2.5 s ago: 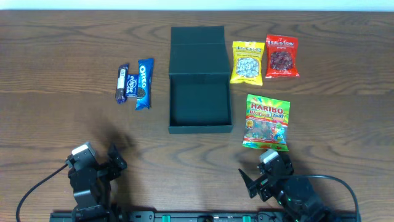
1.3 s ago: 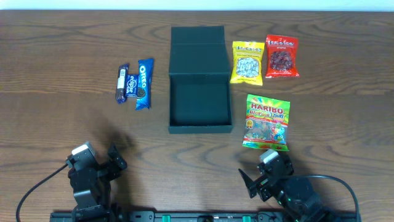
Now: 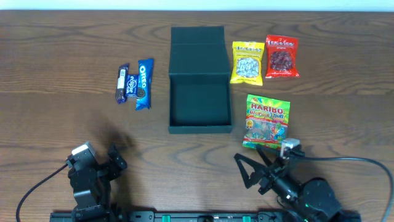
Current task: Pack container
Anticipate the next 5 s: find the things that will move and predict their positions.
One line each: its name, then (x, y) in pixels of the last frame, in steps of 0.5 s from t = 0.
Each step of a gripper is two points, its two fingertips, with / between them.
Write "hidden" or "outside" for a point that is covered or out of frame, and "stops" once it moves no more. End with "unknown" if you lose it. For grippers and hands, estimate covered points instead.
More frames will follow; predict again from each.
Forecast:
green Haribo candy bag: (267, 123) (267, 123) (267, 122) (267, 117) (266, 113) (252, 109) (229, 104) (205, 100) (198, 109) stops
right gripper: (236, 155)/(259, 147) (242, 130)/(264, 126) (254, 123)/(273, 125) (255, 122)/(268, 121) (258, 119)/(270, 118) (247, 115)/(257, 112) (227, 112)/(233, 103) (206, 109)/(209, 95) (200, 114)/(201, 98) (195, 108)/(205, 92) (192, 102)/(210, 88)

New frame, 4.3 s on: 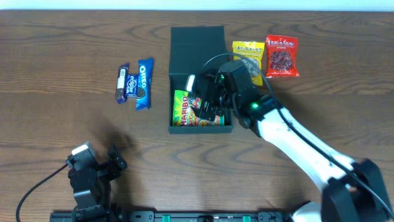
blue Oreo pack: (144, 84) (144, 84) (144, 84) (144, 84) (144, 84) (144, 84) (144, 84) (146, 84) (152, 83) (174, 77) (194, 78)
left gripper: (113, 144)/(111, 147) (113, 144)/(111, 147) (124, 133)/(109, 136) (134, 118)/(109, 121) (138, 95)/(121, 94) (155, 85)/(136, 85) (155, 75)/(136, 75) (154, 81)/(139, 80) (155, 85)/(145, 82) (170, 85)/(168, 73) (186, 89)/(188, 72)
right gripper: (197, 115)/(202, 97) (191, 99)/(209, 85) (192, 108)/(211, 93) (196, 114)/(215, 98) (215, 113)/(234, 100) (237, 125)/(259, 113) stops

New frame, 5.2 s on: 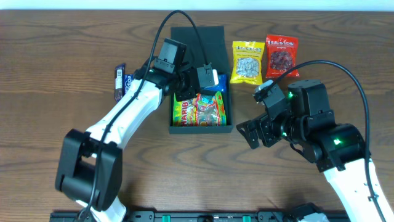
red candy bag: (282, 56) (282, 56) (282, 56) (282, 56) (282, 56) (282, 56) (282, 56) (283, 56) (269, 59) (215, 99) (215, 103)
left gripper: (192, 94)/(193, 76) (198, 94)/(197, 77) (196, 94)/(192, 80) (190, 94)/(181, 83) (184, 94)/(170, 86) (184, 94)/(170, 87) (183, 96)/(169, 88) (180, 96)/(165, 89) (167, 100)/(148, 94) (160, 106)/(138, 101) (160, 106)/(138, 101)
right gripper: (237, 127)/(259, 115) (237, 127)/(259, 115) (244, 113)/(266, 103) (256, 88)/(278, 83) (268, 64)/(289, 63) (275, 61)/(293, 62) (276, 67)/(289, 68) (279, 66)/(289, 68) (269, 71)/(279, 71) (213, 109)/(222, 103) (207, 115)/(218, 109)

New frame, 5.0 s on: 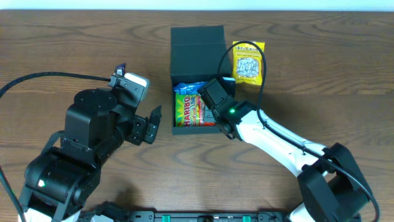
yellow candy bag: (247, 63) (247, 63) (247, 63) (248, 62) (250, 57) (250, 50) (230, 58) (190, 98) (191, 105) stops
left gripper: (160, 106)/(138, 101) (160, 106)/(138, 101) (160, 106)/(138, 101) (160, 106)/(138, 101) (160, 106)/(138, 101) (160, 106)/(138, 101) (160, 106)/(137, 101) (158, 106)/(135, 101) (157, 106)/(135, 101) (154, 104)/(132, 99) (154, 91)/(133, 87)
right gripper: (207, 115)/(218, 109) (207, 113)/(220, 106) (234, 67)/(253, 68) (241, 62)/(258, 63) (241, 67)/(252, 66) (243, 61)/(252, 61) (227, 72)/(236, 69) (192, 106)/(201, 100) (187, 113)/(198, 107) (183, 91)/(201, 88) (198, 75)/(219, 73)

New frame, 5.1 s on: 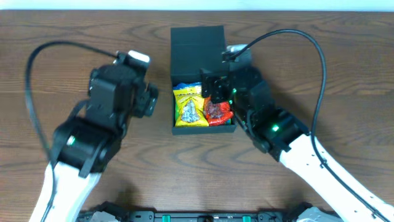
dark blue chocolate bar: hidden (119, 83) (119, 83) (119, 83) (118, 83) (118, 83) (118, 83) (118, 83) (113, 73) (171, 80) (180, 94)
left gripper: (155, 88)/(134, 84) (150, 75)/(130, 74) (134, 78)/(116, 79) (126, 80)/(112, 81) (121, 81)/(111, 81) (123, 81)/(113, 81) (122, 81)/(114, 81) (121, 81)/(114, 81) (119, 73)/(110, 73) (175, 81)/(166, 80) (187, 91)/(175, 89)
right gripper: (203, 72)/(223, 71) (229, 59)/(250, 62) (235, 58)/(255, 61) (235, 58)/(255, 62) (235, 59)/(255, 62) (235, 59)/(255, 62) (235, 58)/(255, 61) (238, 52)/(258, 57) (257, 42)/(276, 49) (268, 39)/(288, 47) (268, 39)/(288, 47)

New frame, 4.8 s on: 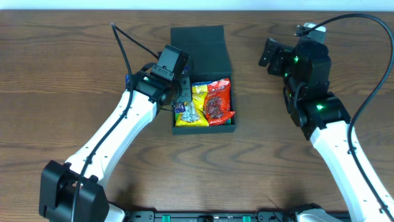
dark blue chocolate bar: (182, 89) (178, 101) stops
blue Eclipse gum pack: (132, 85) (132, 85) (132, 85) (132, 85) (132, 86) hidden hidden (204, 103) stops
left gripper: (187, 91)/(177, 89) (187, 91)/(174, 88) (149, 75)/(133, 75) (141, 81)/(125, 81) (141, 84)/(126, 83) (169, 83)/(156, 82) (199, 92)/(186, 90) (217, 95)/(198, 93) (180, 64)/(171, 61) (144, 46)/(140, 43) (152, 44)/(150, 41)
right gripper: (268, 39)/(288, 47) (268, 40)/(288, 48) (268, 42)/(288, 49) (268, 42)/(288, 49) (273, 41)/(292, 49) (278, 41)/(297, 49) (280, 43)/(299, 50) (278, 46)/(297, 53) (274, 56)/(283, 51) (256, 51)/(261, 49) (247, 49)/(250, 46)

